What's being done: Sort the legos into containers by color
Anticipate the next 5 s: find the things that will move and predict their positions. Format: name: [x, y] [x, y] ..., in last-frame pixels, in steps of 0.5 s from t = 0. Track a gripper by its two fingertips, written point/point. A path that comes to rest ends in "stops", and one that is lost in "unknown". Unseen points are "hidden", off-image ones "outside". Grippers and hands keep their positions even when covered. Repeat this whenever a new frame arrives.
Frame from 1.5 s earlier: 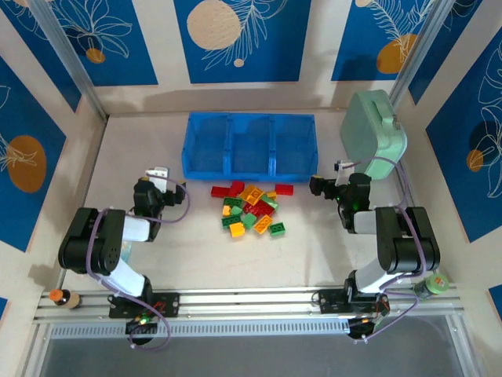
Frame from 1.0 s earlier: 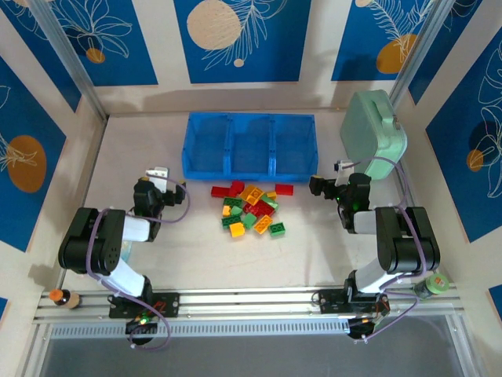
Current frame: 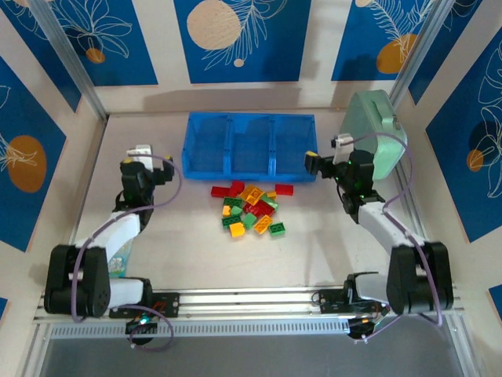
red rectangular lego brick: [220, 192] [220, 192] [220, 192] [220, 192] [220, 192] [222, 194] [218, 195] [214, 193] [214, 196] [215, 201] hidden
robot's left gripper: [135, 161]/[164, 159] [179, 170]/[204, 171] [203, 191]/[221, 191] [207, 187]/[222, 185] [209, 191]/[224, 189] [215, 191]/[223, 190] [208, 196]/[214, 196] [203, 192]/[209, 191] [203, 181]/[209, 180] [201, 185]/[219, 184] [206, 202]/[222, 203]
robot's right gripper: [310, 154]/[337, 150] [293, 168]/[319, 174] [278, 188]/[300, 190] [281, 187]/[302, 190] [281, 188]/[302, 190] [280, 189]/[300, 191] [277, 192]/[296, 194] [277, 193]/[296, 194] [282, 193]/[302, 195] [284, 194]/[305, 196] [284, 196]/[305, 198]

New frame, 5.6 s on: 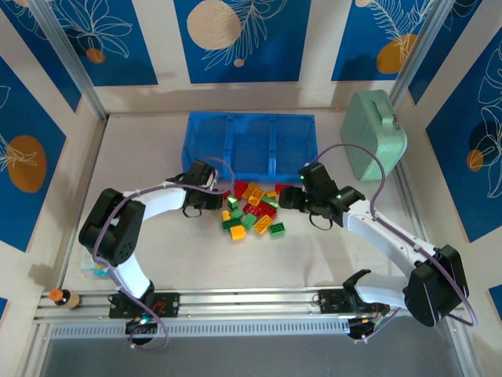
red rectangular lego brick: [223, 196] [220, 187] hidden hidden hidden hidden hidden hidden [213, 167] stops
robot's left gripper: [212, 202]/[219, 203] [207, 194]/[223, 195] [209, 185]/[227, 188] [208, 184]/[226, 188] [208, 196]/[224, 198] [205, 195]/[220, 197] [203, 161]/[219, 161] [202, 151]/[218, 151] [198, 158]/[217, 157] [187, 175]/[207, 173] [180, 203]/[199, 201]
robot's right gripper: [286, 198]/[306, 201] [286, 198]/[306, 201] [289, 197]/[309, 200] [290, 196]/[310, 200] [290, 197]/[310, 201] [289, 197]/[309, 201] [290, 197]/[310, 201] [292, 198]/[313, 202] [285, 201]/[306, 203] [257, 197]/[280, 197] [225, 200]/[247, 198]

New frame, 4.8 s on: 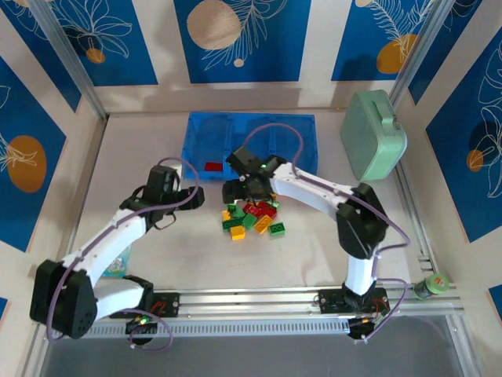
dark green lego brick: [231, 206] [231, 206] [233, 205] [240, 181] [254, 150] [257, 164] stops
robot's left gripper: [180, 196]/[200, 194] [179, 209]/[198, 207] [178, 211]/[197, 208] [179, 211]/[197, 209] [180, 211]/[198, 210] [184, 212]/[203, 211] [196, 218]/[213, 219] [207, 221]/[223, 222] [209, 218]/[225, 220] [205, 218]/[222, 220] [204, 218]/[221, 220]
robot's right gripper: [231, 198]/[255, 196] [223, 206]/[241, 203] [230, 202]/[239, 201] [237, 176]/[247, 175] [247, 143]/[259, 143] [244, 148]/[265, 147] [262, 179]/[282, 178] [269, 213]/[286, 212] [277, 200]/[297, 202] [278, 189]/[298, 194] [275, 188]/[295, 193]

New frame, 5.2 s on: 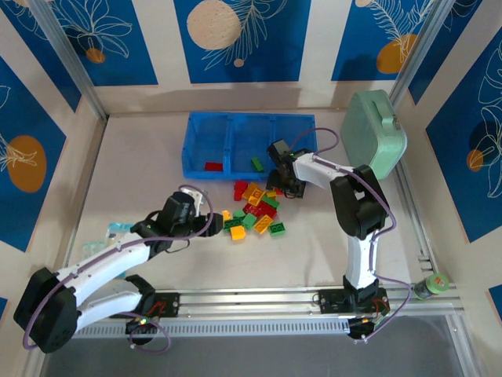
red rectangular lego brick: [283, 189] [284, 189] hidden hidden hidden [206, 158] [201, 167] [201, 167] hidden hidden hidden
robot's left gripper: [204, 218]/[221, 220] [204, 220]/[221, 221] [193, 204]/[212, 206] [178, 204]/[196, 199] [175, 216]/[193, 211] [175, 222]/[193, 217] [189, 218]/[208, 216] [210, 212]/[227, 211] [219, 216]/[232, 215] [223, 214]/[229, 214] [242, 179]/[246, 179]
robot's right gripper: [276, 188]/[295, 193] [279, 189]/[295, 192] [283, 187]/[299, 190] [248, 167]/[264, 167] [204, 146]/[219, 144] [197, 145]/[219, 142] [218, 151]/[242, 147] [264, 190]/[287, 190] [272, 190]/[294, 192] [281, 190]/[303, 193] [305, 203]/[325, 211]

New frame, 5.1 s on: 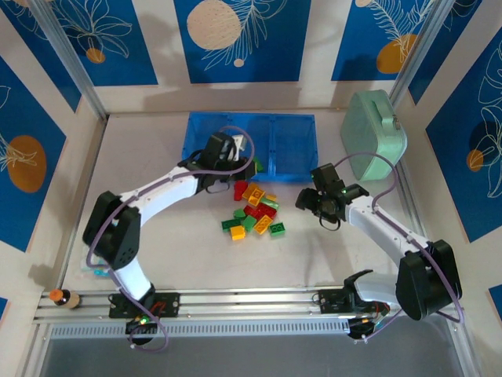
small yellow lego brick: hidden [285, 148] [290, 165] [296, 168] [296, 168] [296, 168] [296, 168] hidden hidden [299, 169] [302, 170]
robot's left gripper: [249, 170]/[254, 170] [282, 150]/[287, 150] [287, 139]/[303, 140] [260, 160]/[277, 164] [207, 221]/[223, 220] [190, 217]/[206, 215] [187, 220]/[204, 217] [193, 227]/[210, 225] [196, 227]/[213, 226] stops
robot's right gripper: [304, 203]/[325, 212] [305, 208]/[325, 217] [302, 210]/[323, 218] [277, 224]/[297, 222] [237, 239]/[255, 232] [232, 237]/[247, 232] [238, 237]/[247, 234] [265, 186]/[275, 185] [288, 161]/[298, 162] [285, 156]/[305, 158] [270, 178]/[291, 176]

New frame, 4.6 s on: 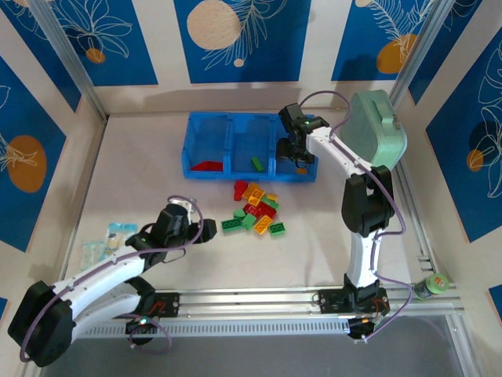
robot's left gripper: [197, 226]/[214, 225] [198, 228]/[214, 227] [199, 228]/[216, 226] [198, 226]/[215, 225] [198, 226]/[215, 225] [198, 226]/[215, 225] [198, 225]/[215, 224] [198, 218]/[215, 218] [181, 226]/[199, 223] [186, 228]/[204, 226] [199, 217]/[217, 217]
robot's right gripper: [284, 157]/[304, 159] [267, 189]/[287, 186] [253, 222]/[273, 214] [252, 232]/[269, 219] [246, 245]/[261, 230] [246, 243]/[259, 231] [251, 238]/[256, 233] [261, 200]/[267, 197] [283, 162]/[290, 162] [281, 157]/[295, 156] [276, 163]/[294, 161]

